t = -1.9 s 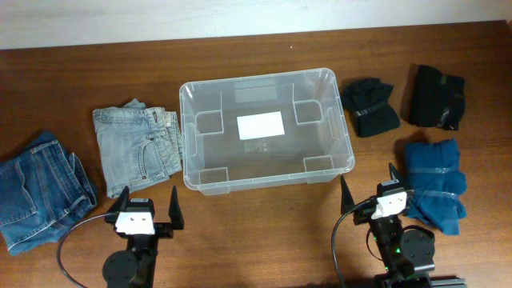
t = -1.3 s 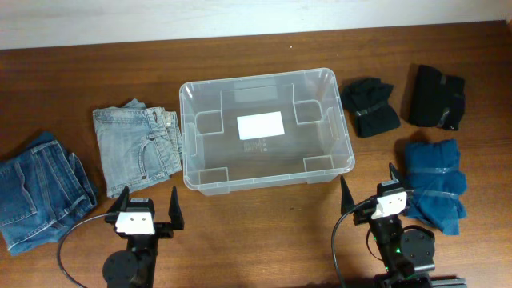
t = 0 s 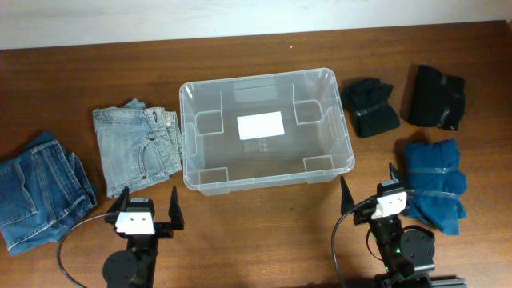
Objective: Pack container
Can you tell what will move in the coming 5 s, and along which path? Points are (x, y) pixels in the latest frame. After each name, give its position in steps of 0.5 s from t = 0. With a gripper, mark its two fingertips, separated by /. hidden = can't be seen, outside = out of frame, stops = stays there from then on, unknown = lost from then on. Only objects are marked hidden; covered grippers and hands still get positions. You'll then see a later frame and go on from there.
robot's right gripper: (342, 180)/(383, 170) (342, 180)/(383, 170) (342, 180)/(383, 170) (344, 175)/(389, 163) (405, 195)/(468, 187) (410, 200)/(470, 192) (392, 129)/(444, 139) (444, 79)/(500, 100) (505, 92)/outside (482, 95)/(510, 113) (470, 101)/(495, 117)

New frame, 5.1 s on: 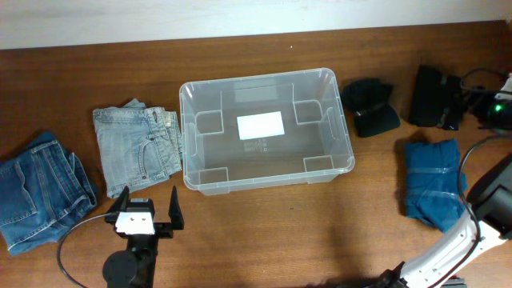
black folded garment with tape: (438, 98) (436, 98) (435, 98) (429, 91) (407, 65) (379, 44) (277, 82) (239, 113) (229, 135) (227, 141) (226, 143)
robot's right gripper: (463, 106)/(486, 122) (449, 110)/(465, 122) (450, 111)/(459, 118) (460, 112)/(461, 112) (499, 66)/(499, 66) (380, 52)/(380, 52) (284, 80)/(284, 80) (239, 107)/(239, 107) (226, 126)/(226, 126) (225, 130)/(225, 130) (226, 134)/(227, 134)

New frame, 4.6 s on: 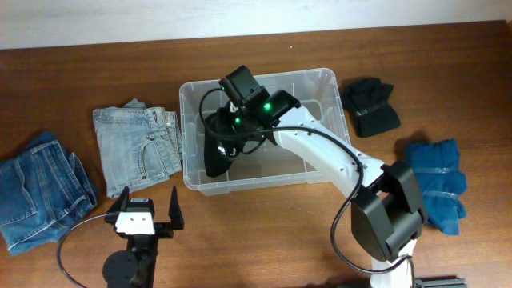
robot's right gripper: (225, 131)/(225, 131) (227, 135)/(227, 135) (225, 136)/(226, 136) (205, 137)/(240, 140) (220, 142)/(253, 131) (248, 135)/(263, 129) (271, 128)/(271, 128) (272, 133)/(272, 133) (261, 143)/(262, 143) (254, 148)/(255, 148) (251, 146)/(263, 145)

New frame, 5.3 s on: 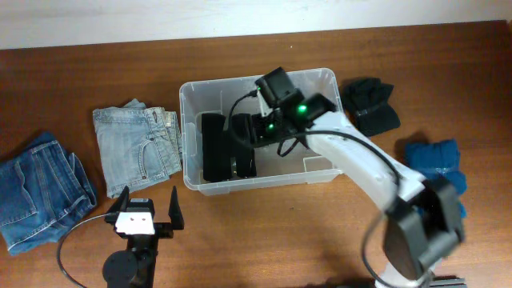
blue taped cloth bundle: (434, 185) (434, 185) (434, 185) (433, 185) (430, 180) (428, 176) (423, 173) stops
robot's right gripper: (250, 132)/(274, 127) (347, 98)/(384, 104) (467, 144)/(499, 178) (451, 183)/(467, 220) (429, 178)/(441, 213) (420, 180)/(434, 214) (395, 180)/(421, 207) (400, 130)/(435, 149) (445, 136)/(482, 162) (453, 159)/(483, 188) (426, 167)/(443, 189)

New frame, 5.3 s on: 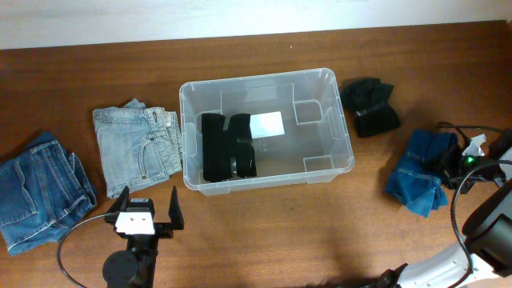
blue taped cloth bundle: (422, 171) (406, 145) (364, 110) (303, 117) (298, 129) stops
robot's right gripper: (430, 171)/(435, 178) (444, 139)/(451, 145) (345, 99)/(354, 98) (298, 113)/(307, 113) (290, 125)/(312, 125) (286, 117)/(319, 111) (290, 106)/(294, 105) (290, 120)/(290, 120) (305, 134)/(306, 134) (306, 133)/(306, 133) (290, 120)/(290, 120)

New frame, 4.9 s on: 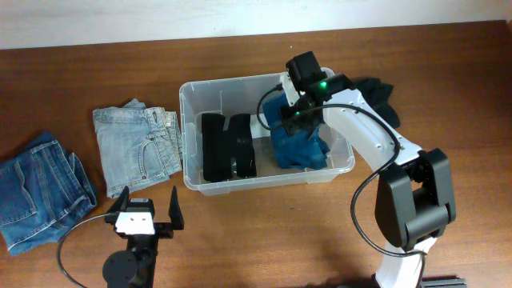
robot's right gripper: (292, 122)/(293, 122) (290, 128)/(291, 128) (297, 130)/(298, 129) (300, 92)/(309, 90) (396, 79)/(416, 82) (420, 81)/(447, 89) (400, 98)/(422, 102) (388, 114)/(408, 117) (386, 116)/(402, 119) (383, 120)/(390, 121) (385, 121)/(386, 121)

